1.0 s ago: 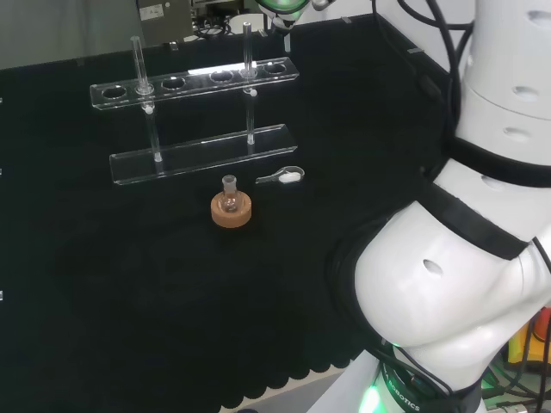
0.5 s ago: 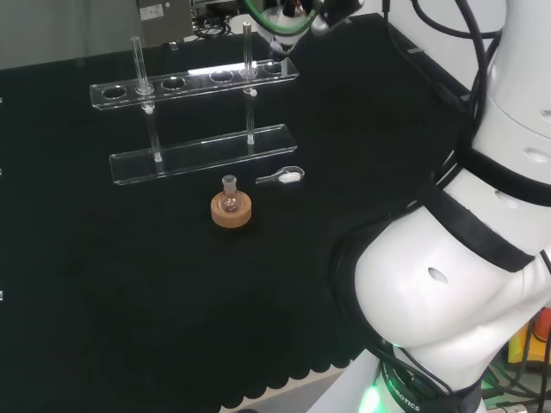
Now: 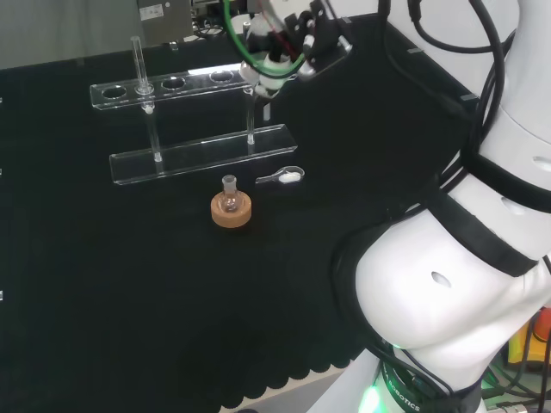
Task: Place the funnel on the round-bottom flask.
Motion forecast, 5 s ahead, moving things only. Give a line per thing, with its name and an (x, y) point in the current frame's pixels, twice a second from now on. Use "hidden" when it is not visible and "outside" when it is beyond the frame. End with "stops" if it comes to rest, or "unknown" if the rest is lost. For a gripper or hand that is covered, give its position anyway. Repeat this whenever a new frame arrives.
translucent plastic funnel: (263, 86) (249, 115) (240, 131) (234, 137) (227, 141) (223, 143) (230, 143) (226, 147) (223, 150) (230, 152) (227, 154)
robot's hand: (269, 74) (253, 105) (244, 124) (240, 126) (232, 130) (226, 131) (234, 131) (230, 136) (228, 137) (235, 140) (231, 142)

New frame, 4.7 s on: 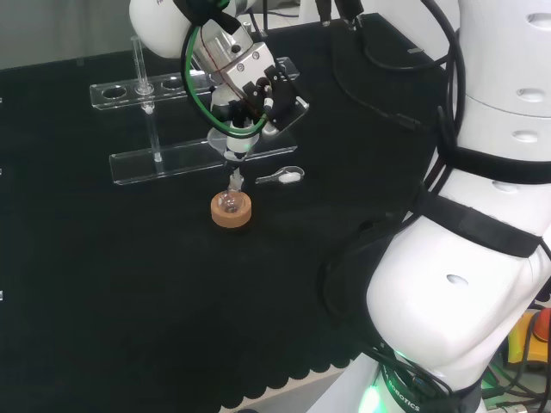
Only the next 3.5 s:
translucent plastic funnel: (232, 152) (223, 155) (224, 158) (226, 160) (224, 162) (223, 163) (225, 169) (225, 169)
robot's hand: (236, 141) (227, 143) (228, 147) (230, 149) (228, 151) (228, 154) (223, 146) (222, 141)

